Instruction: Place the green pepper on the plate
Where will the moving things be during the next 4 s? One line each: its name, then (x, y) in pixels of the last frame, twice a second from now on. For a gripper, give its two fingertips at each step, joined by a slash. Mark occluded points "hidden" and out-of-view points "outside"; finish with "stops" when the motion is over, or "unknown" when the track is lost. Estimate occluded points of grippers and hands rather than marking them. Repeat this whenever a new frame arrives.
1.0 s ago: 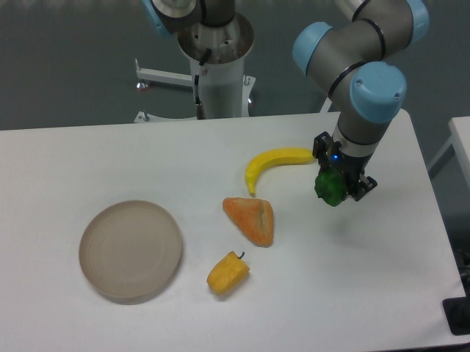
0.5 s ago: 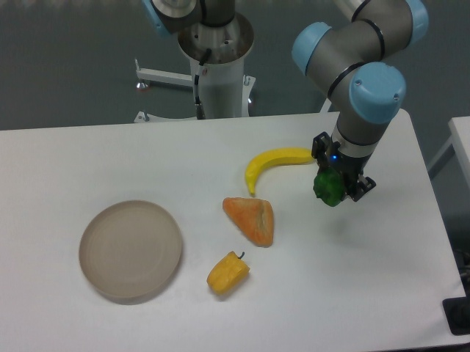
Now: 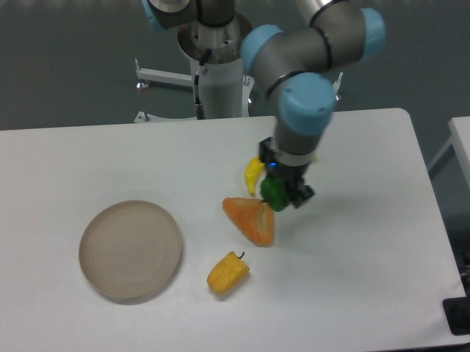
green bell pepper: (276, 193) (184, 213) (146, 225) (134, 237) stops
gripper: (288, 196)/(277, 182) (196, 214)/(186, 201) (135, 233)/(124, 218) (134, 248)/(113, 217) (234, 231)/(201, 206) (292, 198)/(265, 167) (328, 185)/(305, 152) (330, 188)/(306, 155) (330, 188)/(306, 156)

